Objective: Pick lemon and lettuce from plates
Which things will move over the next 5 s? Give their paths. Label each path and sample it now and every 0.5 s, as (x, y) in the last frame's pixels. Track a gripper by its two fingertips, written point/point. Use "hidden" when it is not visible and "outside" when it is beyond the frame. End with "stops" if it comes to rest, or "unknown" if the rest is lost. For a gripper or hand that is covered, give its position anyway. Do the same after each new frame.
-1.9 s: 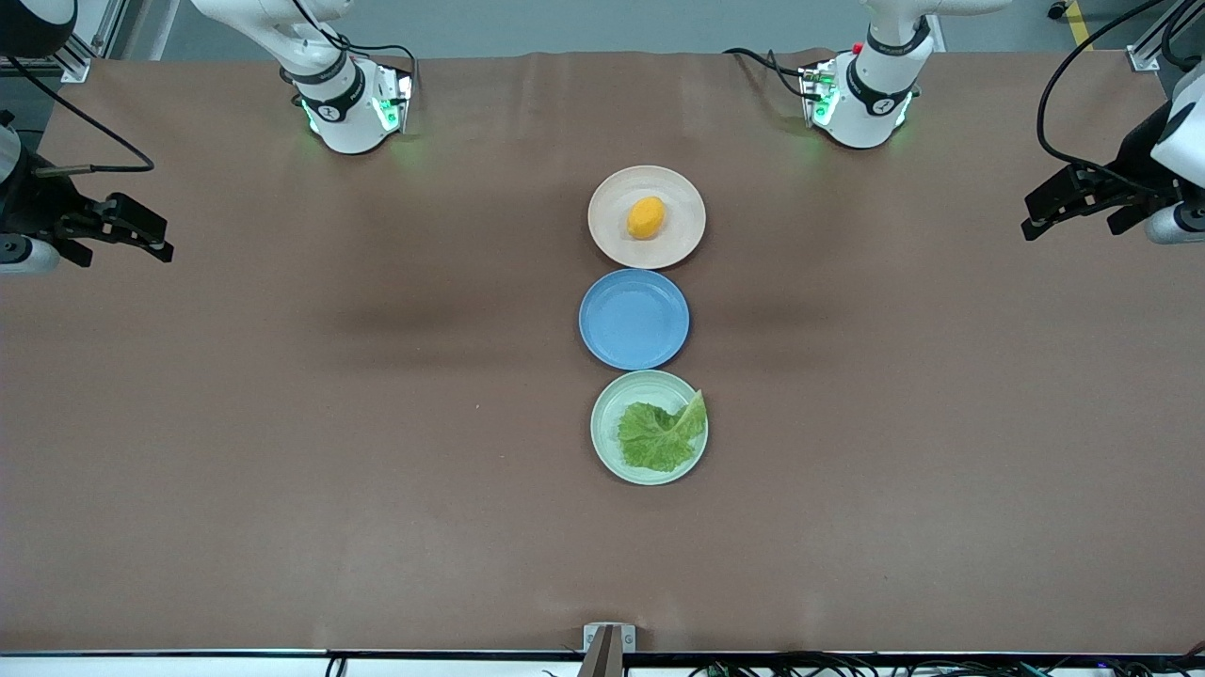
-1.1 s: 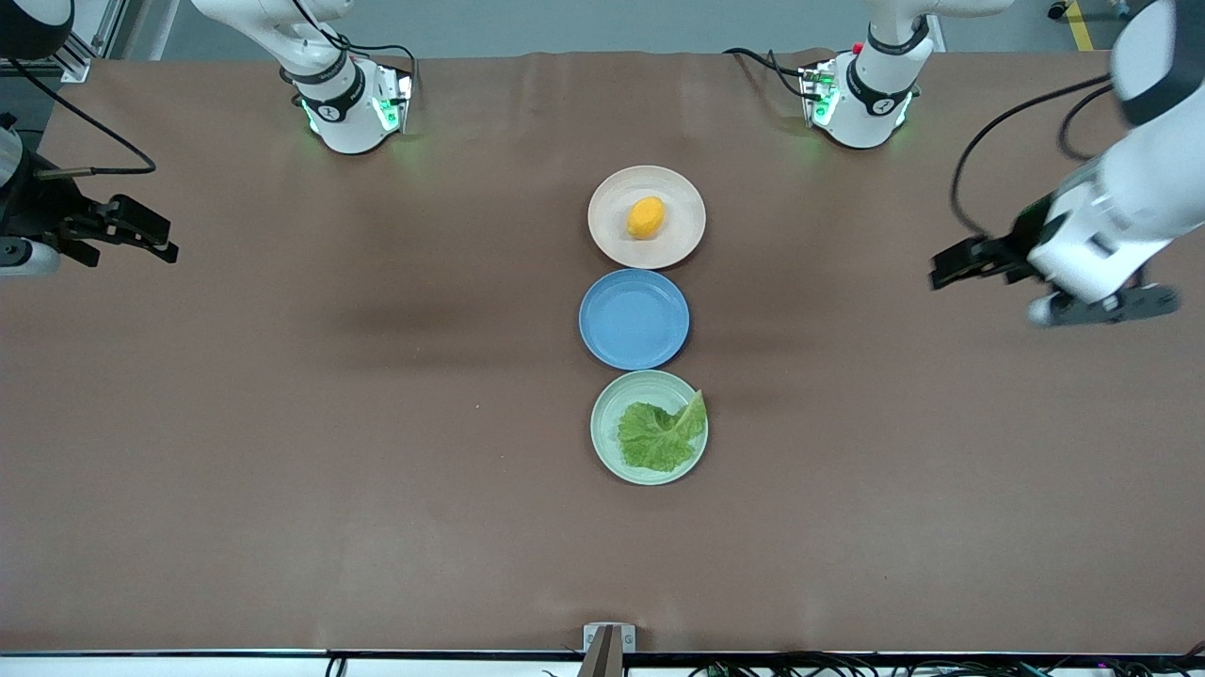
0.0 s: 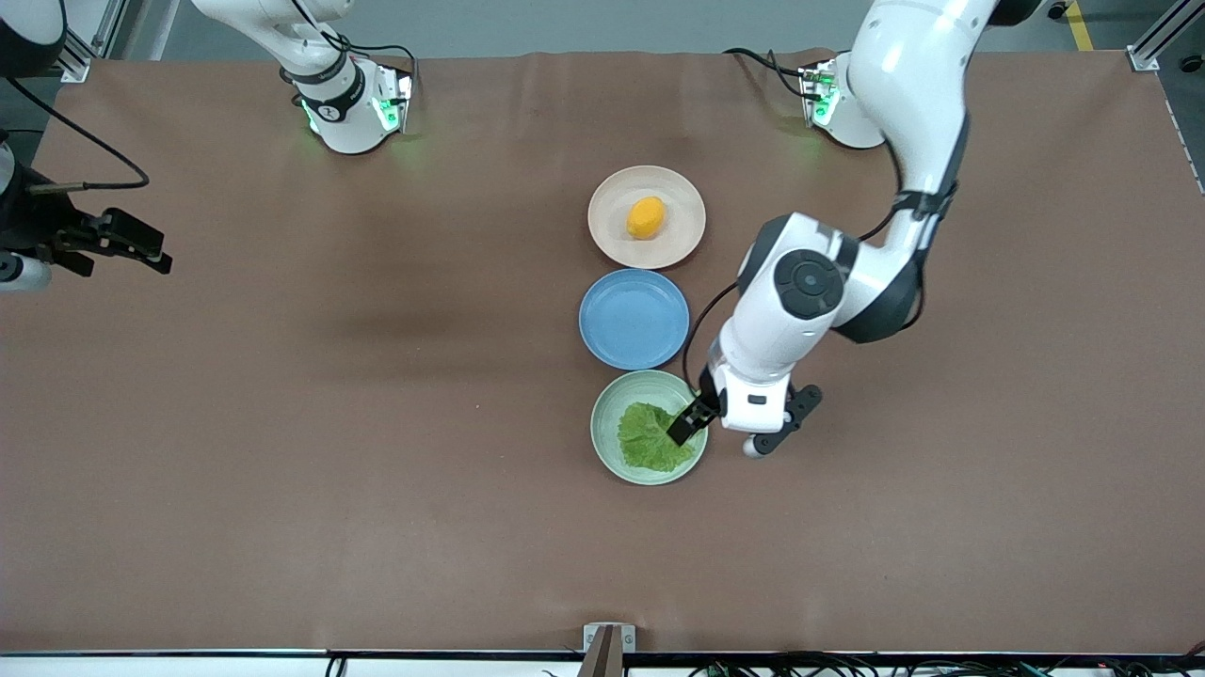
yellow lemon: (646, 218) (646, 218) (646, 218) (646, 218) (646, 218) (646, 218) (646, 218) (646, 218) (646, 218) (644, 223) (592, 256)
green lettuce leaf: (661, 433) (661, 433) (661, 433) (661, 433) (661, 433) (661, 434) (663, 434) (669, 436) (736, 423) (830, 389) (868, 367)
robot's left gripper: (680, 438)/(719, 402) (631, 446)/(659, 407) (625, 435)/(653, 398) (628, 433)/(654, 400) (632, 435)/(657, 403) (638, 427)/(650, 412) (642, 423)/(645, 419) (638, 426)/(639, 424) (703, 407)/(706, 405) (820, 363)/(823, 361) (868, 338)/(871, 338)
robot's right gripper: (95, 269)/(167, 266) (117, 300)/(185, 298) (219, 303)/(279, 317) (385, 232)/(440, 259) (538, 185)/(584, 213) (601, 191)/(642, 215) (618, 212)/(654, 238) (619, 211)/(654, 236) (624, 208)/(656, 231) (636, 217)/(661, 232) (614, 240)/(642, 255)

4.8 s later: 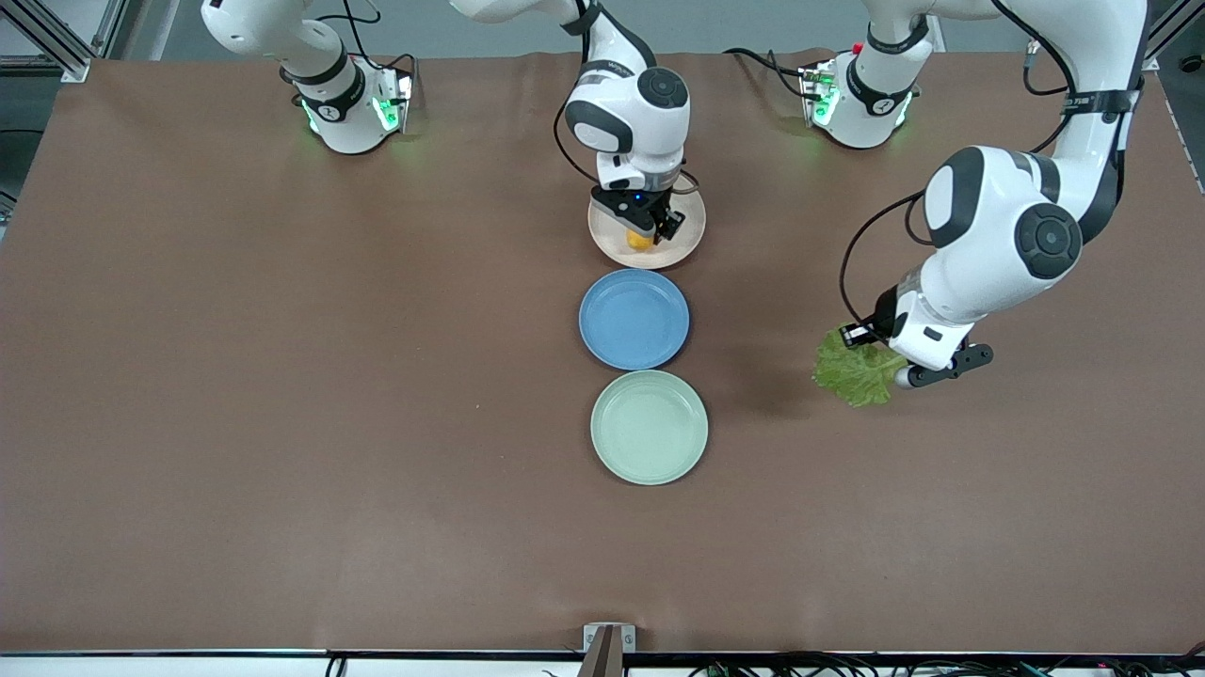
yellow lemon: (642, 228) (538, 287) (428, 344) (340, 371) (332, 377) (339, 383) stops
robot's left gripper: (848, 344)/(851, 343) (884, 339)/(887, 339) (874, 346)/(877, 346) (866, 345)/(869, 344) (863, 344)/(872, 343) (857, 348)/(898, 346) (915, 317)/(968, 318) (992, 265)/(1054, 263) (1006, 254)/(1078, 251) (1035, 259)/(1111, 256) (1028, 277)/(1103, 274)
robot's right gripper: (632, 225)/(656, 240) (562, 273)/(595, 285) (405, 340)/(440, 345) (322, 366)/(355, 365) (318, 376)/(349, 373) (324, 383)/(353, 379) (319, 391)/(359, 385) (278, 392)/(328, 387) (218, 380)/(277, 376) (138, 347)/(208, 343) (131, 346)/(201, 343)

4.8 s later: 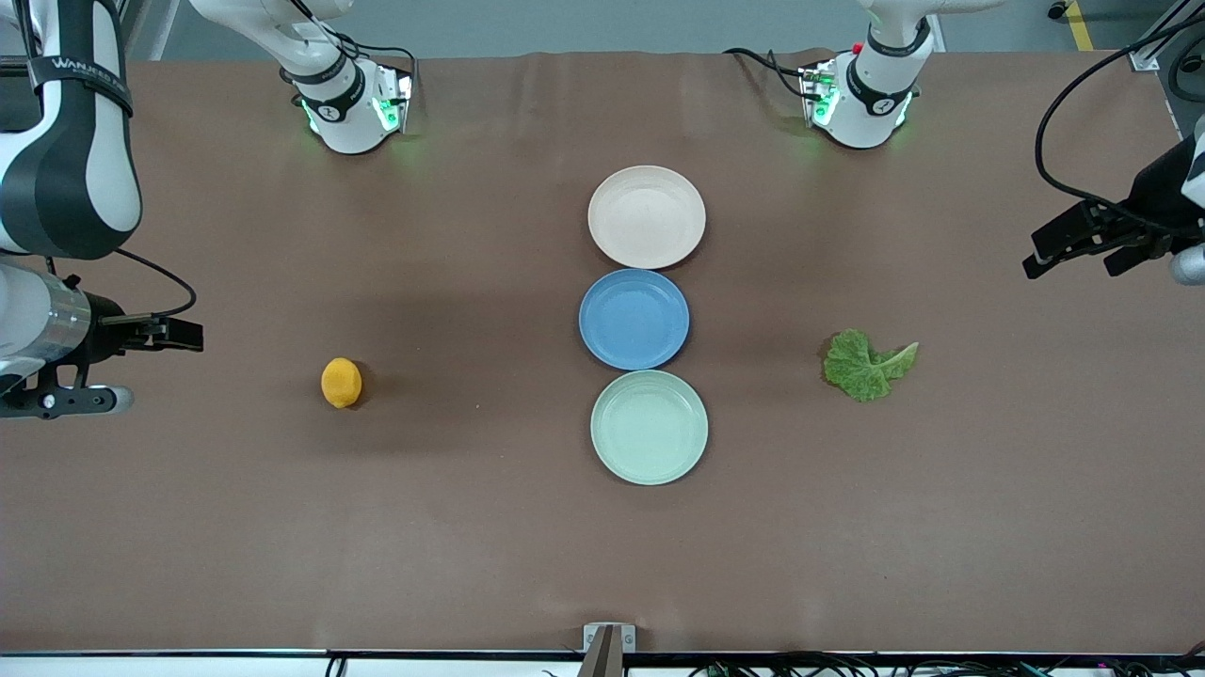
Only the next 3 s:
robot's right gripper: (126, 347)/(197, 344) (121, 344)/(190, 342) (96, 335)/(165, 333) (90, 288)/(160, 285) (97, 264)/(168, 260) (89, 258)/(162, 254) (80, 256)/(154, 251)

